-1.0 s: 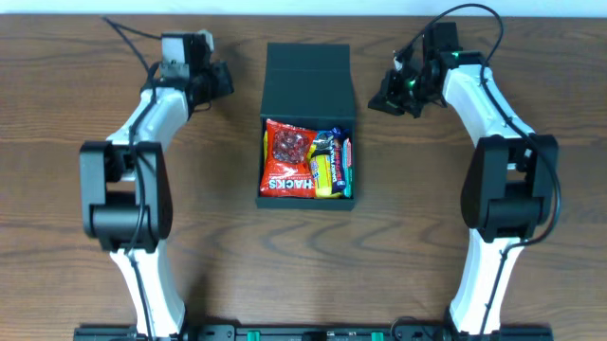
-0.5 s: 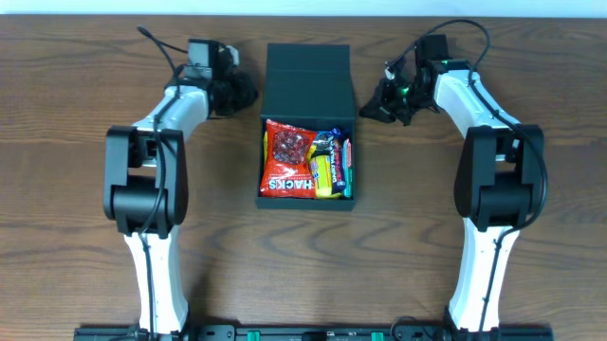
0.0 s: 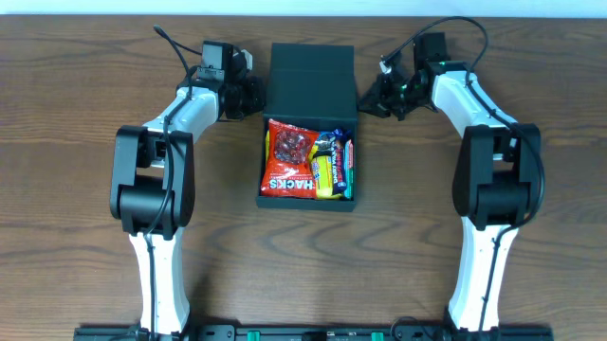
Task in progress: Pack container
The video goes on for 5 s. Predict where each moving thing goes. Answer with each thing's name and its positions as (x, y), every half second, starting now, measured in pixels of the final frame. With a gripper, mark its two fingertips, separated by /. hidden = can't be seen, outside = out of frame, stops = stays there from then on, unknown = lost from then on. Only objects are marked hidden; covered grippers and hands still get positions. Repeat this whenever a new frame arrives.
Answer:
dark green box with hinged lid: (309, 128) (311, 117) (311, 107) (310, 120) (307, 162) stops
robot's left gripper: (269, 97)/(270, 97) (276, 71)/(277, 71) (275, 51)/(275, 51) (275, 53)/(275, 54) (264, 76)/(264, 76) (247, 104)/(248, 104) (233, 177)/(233, 177) (217, 214)/(253, 237) (201, 212)/(241, 232) (164, 181)/(215, 198) (156, 210)/(204, 214)
robot's right gripper: (354, 106)/(354, 106) (350, 101)/(350, 101) (359, 68)/(359, 68) (361, 86)/(361, 86) (366, 104)/(366, 104) (385, 119)/(385, 119) (385, 175)/(385, 175) (381, 263)/(421, 247) stops

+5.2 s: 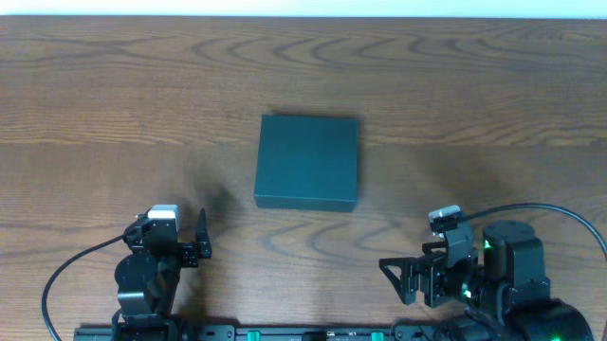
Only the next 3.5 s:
robot's right gripper: (381, 263)/(421, 249) (381, 263)/(421, 249) (381, 263)/(421, 249) (387, 235)/(431, 206) (383, 251)/(423, 223) stops

